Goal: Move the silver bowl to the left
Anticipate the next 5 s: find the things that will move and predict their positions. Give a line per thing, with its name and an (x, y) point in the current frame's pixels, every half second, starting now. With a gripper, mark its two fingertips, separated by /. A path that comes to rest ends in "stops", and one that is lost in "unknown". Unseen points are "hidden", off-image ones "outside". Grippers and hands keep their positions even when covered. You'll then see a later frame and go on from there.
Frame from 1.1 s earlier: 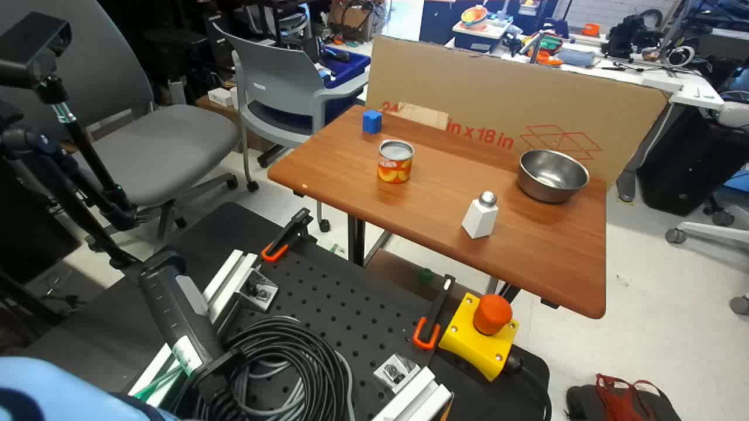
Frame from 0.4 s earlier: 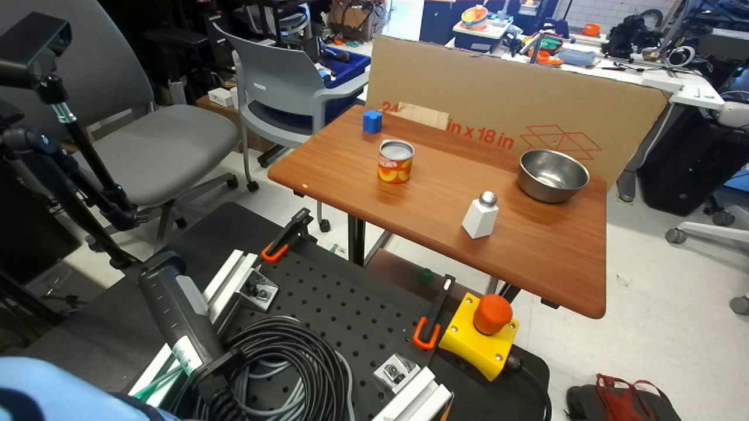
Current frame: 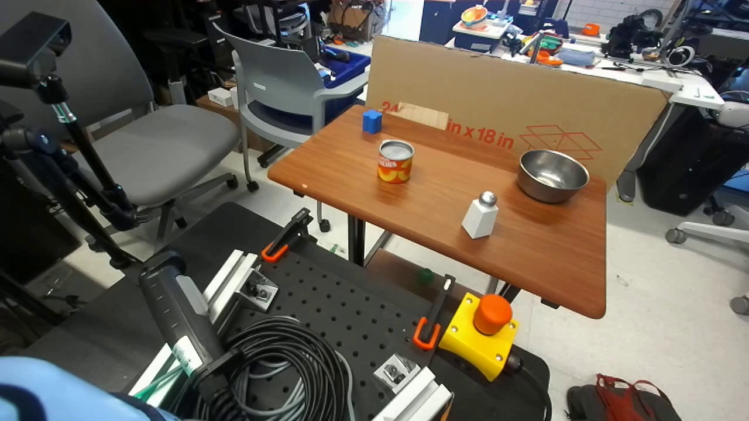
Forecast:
silver bowl: (552, 177) (552, 177) (552, 177) (555, 178) (558, 179) (562, 179) (583, 168) (535, 147) (487, 125) (473, 146) (470, 156)
gripper: (725, 9)/outside (628, 103)/(549, 77) (597, 133)/(539, 112) (569, 155)/(519, 137) (554, 180)/(514, 168) (535, 178)/(522, 175) (548, 159)/(544, 158) (518, 112)/(514, 111) (460, 119)/(457, 118) (445, 142)/(442, 141) (447, 151)/(438, 150)

